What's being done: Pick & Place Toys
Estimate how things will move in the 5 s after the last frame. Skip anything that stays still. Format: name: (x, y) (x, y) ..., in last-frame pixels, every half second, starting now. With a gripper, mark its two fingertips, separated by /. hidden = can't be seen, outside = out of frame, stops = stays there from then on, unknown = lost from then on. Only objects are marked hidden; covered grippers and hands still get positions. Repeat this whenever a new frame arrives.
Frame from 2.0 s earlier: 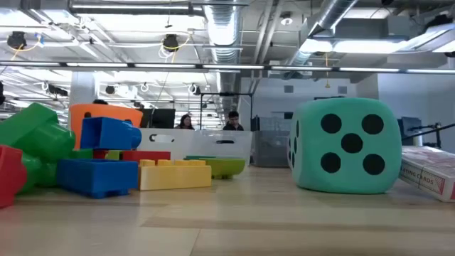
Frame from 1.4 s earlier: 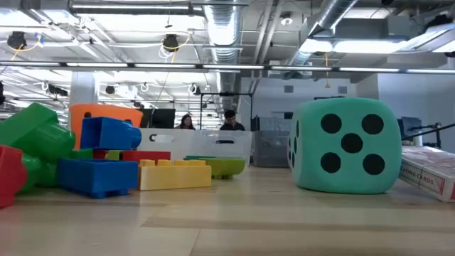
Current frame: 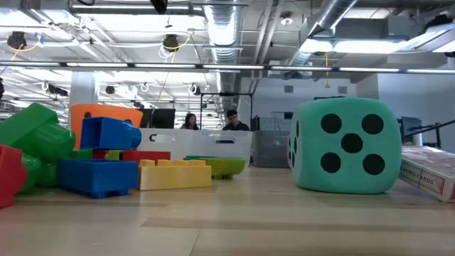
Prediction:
robot's right gripper: outside outside outside outside (303, 35)/(303, 35) (350, 5)/(350, 5) (381, 66)/(381, 66) (381, 99)/(381, 100) (373, 86)/(374, 87) (369, 83)/(369, 83) (344, 75)/(344, 75)

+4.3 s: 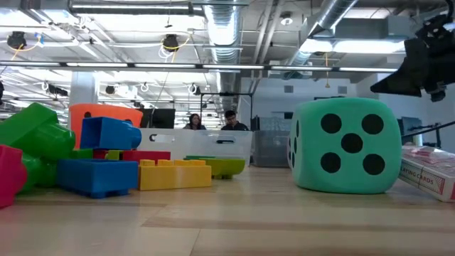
purple foam die: (310, 149) (310, 149) (310, 149) (310, 149) (310, 149) (310, 149) (310, 149) (310, 149) (301, 149) (298, 149) (289, 149)
robot's right gripper: (371, 87)/(371, 87) (359, 79)/(359, 79) (342, 113)/(342, 113) (341, 104)/(341, 104) (343, 109)/(343, 109) (343, 107)/(337, 115) (340, 127)/(334, 135) (342, 137)/(330, 143) (324, 131)/(315, 137) (322, 140)/(314, 149) (324, 142)/(310, 150)

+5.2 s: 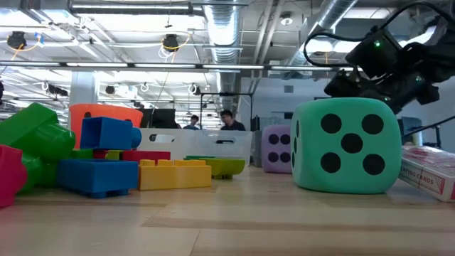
purple foam die: (286, 149) (285, 149) (281, 149) (277, 149) stops
robot's right gripper: (316, 146)/(308, 150) (310, 140)/(309, 151) (325, 130)/(314, 151) (318, 93)/(297, 124) (319, 84)/(294, 115) (281, 87)/(283, 108) (303, 94)/(306, 107) (322, 60)/(317, 89) (303, 102)/(314, 118) (300, 110)/(312, 124) (298, 112)/(311, 119)

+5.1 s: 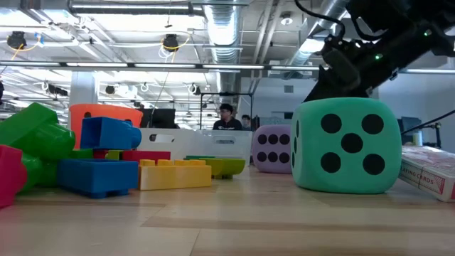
purple foam die: (277, 149) (268, 149) (226, 149) (183, 148) (176, 147) (176, 147) (177, 147) (178, 147) (182, 143) (190, 138) (191, 137)
robot's left gripper: outside outside outside outside outside (160, 63)/(160, 63) (141, 126)/(141, 126) (139, 142)/(139, 142) (159, 135)/(159, 135) (167, 129)/(167, 129) (172, 126)/(172, 126)
robot's right gripper: (299, 113)/(312, 121) (282, 144)/(296, 148) (251, 141)/(270, 145) (241, 141)/(256, 144) (230, 106)/(238, 109) (217, 86)/(220, 93) (209, 104)/(206, 112) (199, 126)/(197, 130) (202, 134)/(200, 140) (204, 135)/(202, 143) (209, 149)/(206, 154)

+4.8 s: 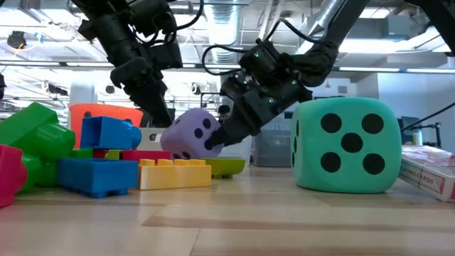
purple foam die: (192, 137) (192, 139) (195, 143) (198, 146) stops
robot's left gripper: (172, 125)/(172, 125) (171, 128)/(171, 128) (167, 148)/(167, 148) (164, 160)/(164, 160) (156, 123)/(156, 123) (156, 84)/(156, 84) (196, 42)/(196, 42) (166, 61)/(166, 61) (153, 85)/(153, 85) (157, 110)/(157, 110) (171, 133)/(171, 133)
robot's right gripper: (206, 140)/(203, 147) (209, 156)/(212, 156) (220, 169)/(227, 162) (224, 174)/(228, 170) (234, 173)/(234, 171) (291, 93)/(281, 97) (290, 48)/(279, 69) (250, 49)/(241, 70) (244, 76)/(239, 92) (224, 107)/(222, 119) (219, 116)/(216, 127)

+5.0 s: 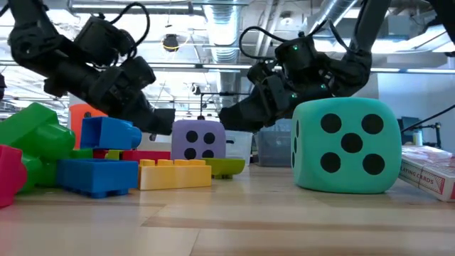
robot's left gripper: (171, 133)/(171, 133) (179, 128)/(179, 128) (175, 133)/(175, 133) (173, 125)/(173, 125) (172, 137)/(172, 137) (175, 130)/(175, 130) (175, 128)/(175, 128) (177, 127)/(177, 127) (180, 119)/(180, 119) (181, 115)/(181, 115) (171, 132)/(171, 132)
robot's right gripper: (219, 116)/(216, 127) (225, 120)/(218, 132) (226, 128)/(224, 139) (226, 117)/(231, 123) (230, 119)/(235, 126) (229, 120)/(236, 126) (230, 122)/(238, 130) (239, 112)/(249, 123) (239, 109)/(250, 121) (227, 109)/(238, 120) (211, 116)/(223, 121)

